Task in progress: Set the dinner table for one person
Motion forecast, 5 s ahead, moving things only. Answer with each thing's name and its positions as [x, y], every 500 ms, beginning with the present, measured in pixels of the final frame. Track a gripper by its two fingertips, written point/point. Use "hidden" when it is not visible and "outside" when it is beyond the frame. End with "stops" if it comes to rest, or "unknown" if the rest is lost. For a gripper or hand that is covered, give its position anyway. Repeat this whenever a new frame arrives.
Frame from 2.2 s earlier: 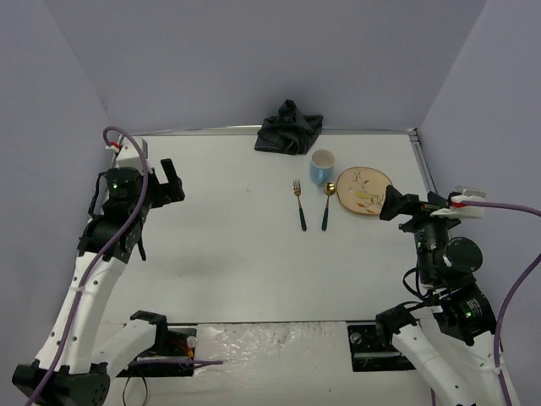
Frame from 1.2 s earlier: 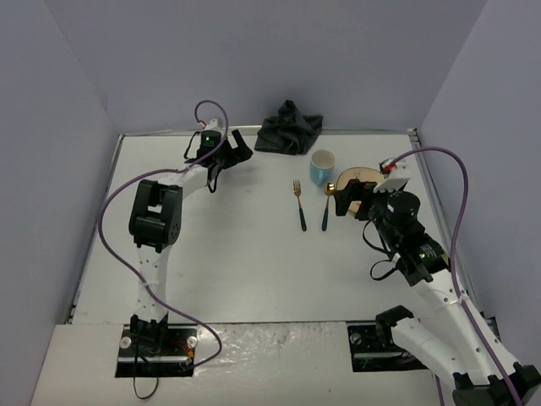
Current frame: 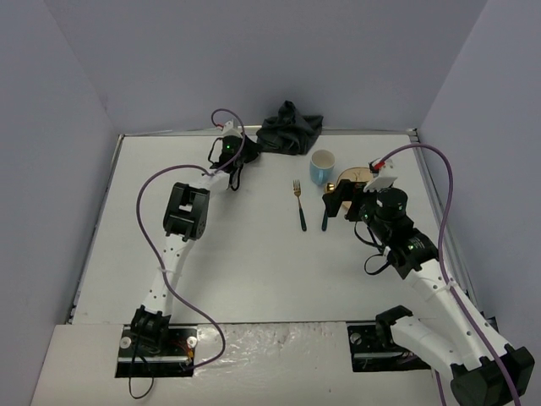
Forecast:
dark checked cloth placemat: [288, 132] [243, 161] [213, 201] [214, 204] [216, 205] [217, 204] [217, 206] [217, 207] [216, 208] [223, 213] [224, 228]
robot's left gripper: [260, 148]/[261, 148] [209, 164]/[210, 164] [179, 233]/[190, 225] [205, 209]/[228, 205] [232, 191]/[251, 194] [234, 187]/[247, 192] [237, 188]/[238, 188] [201, 161]/[203, 162] [181, 182]/[183, 182] [167, 182]/[169, 182] [149, 204]/[150, 204]
robot's right gripper: [323, 195]/[354, 195] [306, 195]/[335, 192] [265, 213]/[292, 204] [272, 208]/[301, 202] [301, 205]/[331, 205] [302, 207]/[332, 207] [301, 209]/[331, 208] [261, 206]/[286, 201] [238, 218]/[258, 210] [248, 217]/[249, 216] [282, 227]/[284, 226]

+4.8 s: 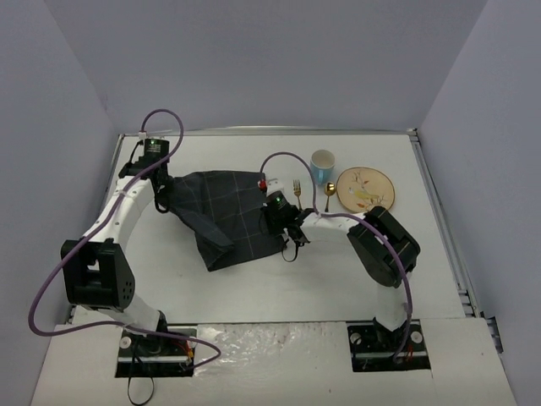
dark checked cloth placemat: [228, 216] [219, 237] [211, 239] stops
robot's left gripper: [153, 192]/[155, 192] [140, 210]/[141, 210] [125, 219]/[142, 217] [135, 225]/[162, 214] [173, 257]/[196, 249] [183, 256]/[189, 254] [186, 255]/[188, 254] [187, 255]/[189, 254] [188, 255]/[190, 255] [168, 233]/[190, 226] [157, 235]/[175, 227]
robot's right gripper: [271, 224]/[273, 224] [288, 227]/[289, 227] [275, 221]/[288, 218] [252, 175]/[271, 168] [256, 188]/[272, 181] [256, 186]/[260, 184] [251, 179]/[253, 176] [268, 196]/[283, 189] [253, 165]/[267, 162] [257, 198]/[272, 191] [267, 218]/[283, 213]

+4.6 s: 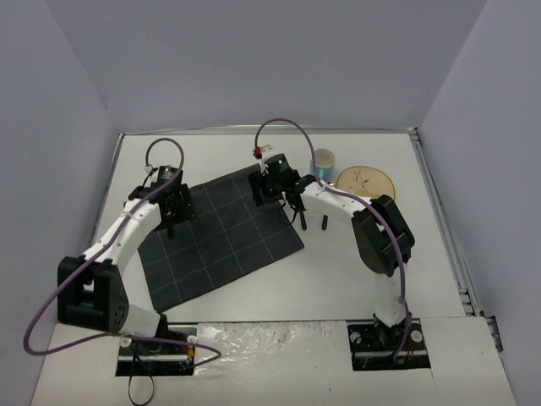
dark checked cloth placemat: [213, 236] [213, 236] [207, 225] [207, 219] [207, 215] stops
robot's left gripper: [166, 226]/[187, 220] [156, 232]/[174, 224] [151, 221]/[167, 211] [148, 215]/[167, 203] [140, 207]/[162, 194] [144, 219]/[162, 207] [143, 219]/[163, 205] [149, 224]/[172, 209] [169, 264]/[186, 251] [169, 262]/[186, 248] [173, 175]/[190, 163]
robot's right gripper: [255, 198]/[271, 192] [266, 218]/[282, 213] [255, 197]/[271, 193] [264, 185]/[281, 181] [248, 192]/[265, 189] [261, 213]/[276, 212] [270, 214]/[286, 213] [244, 180]/[261, 175] [240, 195]/[256, 189] [244, 190]/[260, 184] [238, 163]/[258, 156]

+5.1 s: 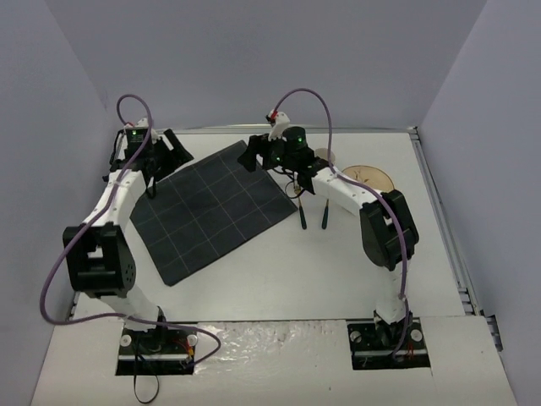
robot's left gripper: [176, 171]/[193, 160] [219, 146]/[230, 139] [229, 157]/[237, 149] [228, 154]/[237, 147] [222, 148]/[236, 137] [175, 125]/[203, 115] [146, 211]/[178, 203] [144, 224]/[178, 218] stops
robot's right gripper: [238, 162]/[258, 156] [250, 206]/[270, 201] [254, 219]/[273, 214] [257, 224]/[276, 219] [255, 215]/[276, 208] [298, 176]/[328, 174] [371, 192]/[397, 209] [382, 201]/[399, 224] [376, 201]/[385, 222] [377, 195]/[382, 210] [381, 205]/[382, 207]

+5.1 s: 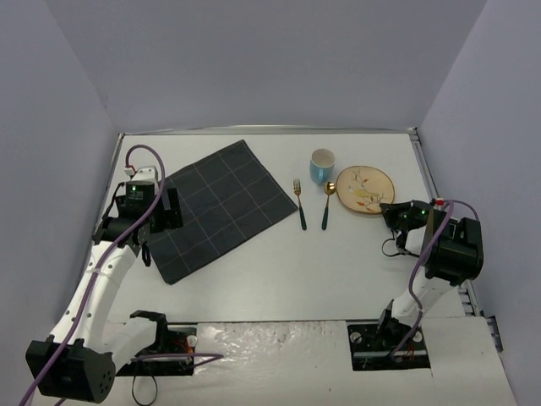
beige plate with bird pattern: [365, 189] [377, 180] [336, 162] [240, 170] [212, 202] [209, 203] stops
robot's right gripper: [383, 206]/[383, 208] [397, 195]/[398, 198] [352, 156]/[353, 158] [258, 174]/[259, 175] [236, 197]/[238, 198] [232, 200]/[233, 200] [232, 203]/[234, 204] [234, 195]/[248, 199] [291, 162]/[315, 162] [312, 175]/[331, 176] [314, 174]/[327, 175]

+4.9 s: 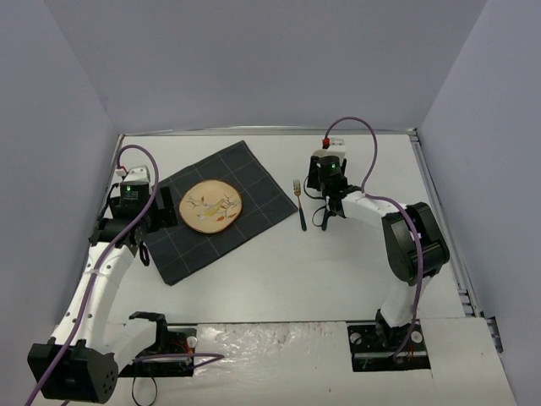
light blue mug: [322, 167] [322, 167] [323, 166] [319, 164] [293, 141] [269, 139] [245, 143] [235, 144] stops
robot's right gripper: [314, 175]/[329, 176] [314, 177]/[325, 177] [321, 177]/[324, 177] [325, 174]/[329, 174] [301, 151]/[305, 149] [261, 147]/[264, 145] [245, 146]/[248, 143] [242, 149]/[244, 146] [241, 151]/[243, 149] [244, 157]/[252, 150] [270, 137]/[291, 128]

